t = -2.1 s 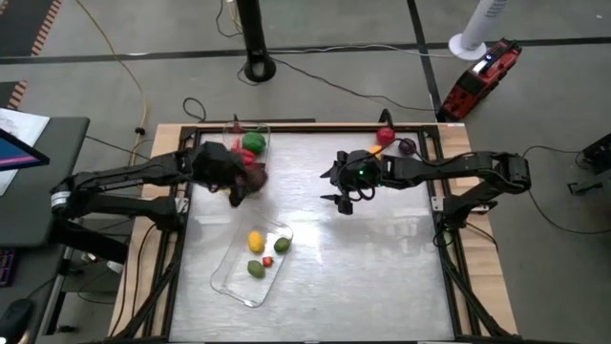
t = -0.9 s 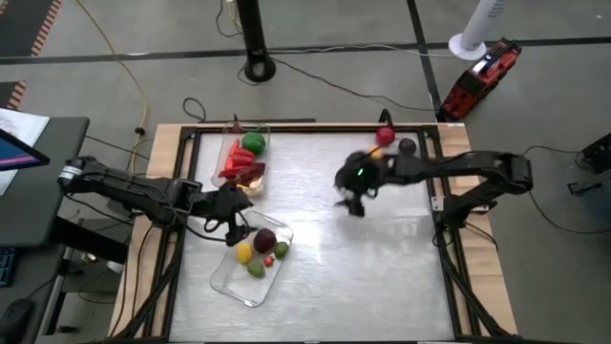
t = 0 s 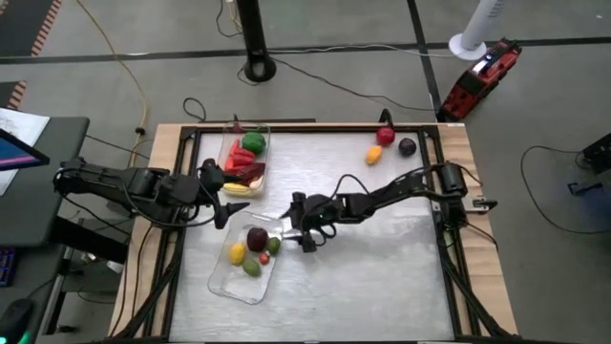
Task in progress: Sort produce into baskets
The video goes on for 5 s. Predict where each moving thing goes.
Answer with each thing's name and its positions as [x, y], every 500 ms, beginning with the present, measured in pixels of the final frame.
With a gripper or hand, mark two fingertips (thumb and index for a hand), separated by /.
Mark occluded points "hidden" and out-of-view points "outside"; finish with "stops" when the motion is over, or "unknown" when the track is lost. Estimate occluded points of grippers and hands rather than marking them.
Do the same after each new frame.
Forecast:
orange mango: [373, 154] [373, 154] hidden hidden hidden hidden hidden hidden hidden hidden [239, 254]
robot's right gripper: [282, 238]/[279, 218] [274, 226]/[272, 205] [320, 188]/[321, 168] [361, 163]/[360, 143] [380, 160]/[374, 140] [385, 159]/[376, 140] [380, 158]/[373, 146] [354, 180]/[346, 168] [307, 217]/[299, 205] [268, 232]/[262, 217] [271, 236]/[260, 215]

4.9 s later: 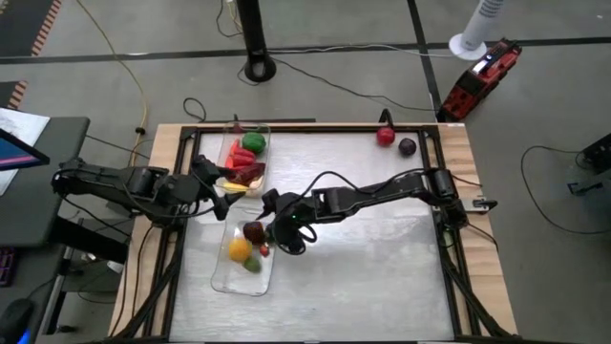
orange mango: [241, 249] [235, 270] stops
red pomegranate: [385, 136] [385, 136] hidden [385, 136] [379, 138] [373, 140] [335, 182] [289, 214] [264, 229] [255, 248] [254, 248]
hand on the right: outside outside outside [430, 342]/[443, 319] [419, 341]/[433, 323] [408, 340]/[422, 327] outside outside outside outside outside
robot's left gripper: [234, 171]/[245, 191] [233, 175]/[244, 195] [232, 174]/[243, 194] [232, 174]/[243, 194] [232, 174]/[243, 194] [231, 174]/[242, 194] [231, 174]/[242, 194] [230, 171]/[242, 190] [242, 177]/[249, 200] [249, 187]/[254, 211] [248, 188]/[254, 211]
robot's right gripper: [267, 238]/[257, 219] [315, 197]/[311, 176] [361, 146]/[369, 126] [374, 141]/[386, 123] [380, 146]/[392, 130] [372, 147]/[380, 133] [333, 190]/[334, 171] [291, 226]/[286, 203] [266, 239]/[258, 213] [298, 208]/[295, 183] [359, 156]/[369, 136]

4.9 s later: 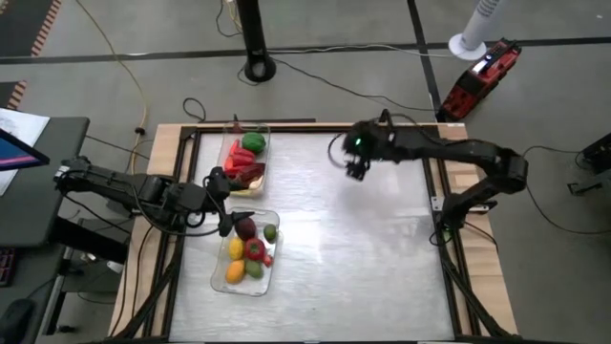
dark purple cabbage: hidden hidden hidden [409, 153] [411, 156] hidden hidden [265, 171] [251, 174] stops
robot's left gripper: [248, 188]/[254, 211] [248, 187]/[254, 210] [248, 188]/[254, 211] [248, 189]/[254, 212] [248, 190]/[253, 213] [248, 190]/[253, 213] [245, 185]/[251, 208] [238, 177]/[244, 200] [237, 188]/[239, 211] stops
robot's right gripper: [345, 162]/[353, 140] [391, 151]/[405, 135] [397, 152]/[413, 138] [401, 159]/[415, 145] [405, 163]/[418, 149] [378, 172]/[386, 157] [307, 182]/[310, 164] [265, 178]/[267, 160] [244, 180]/[245, 159] [261, 178]/[261, 156] [304, 189]/[308, 166]

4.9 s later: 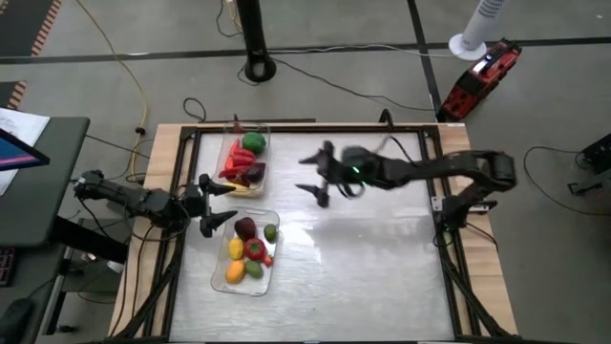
robot's left gripper: [235, 189]/[238, 211] [233, 185]/[238, 206] [232, 181]/[237, 202] [229, 177]/[237, 198] stops
robot's right gripper: [294, 185]/[298, 162] [343, 179]/[350, 156] [368, 172]/[374, 151] [381, 163]/[391, 146] [388, 172]/[398, 156] [385, 186]/[392, 168] stops

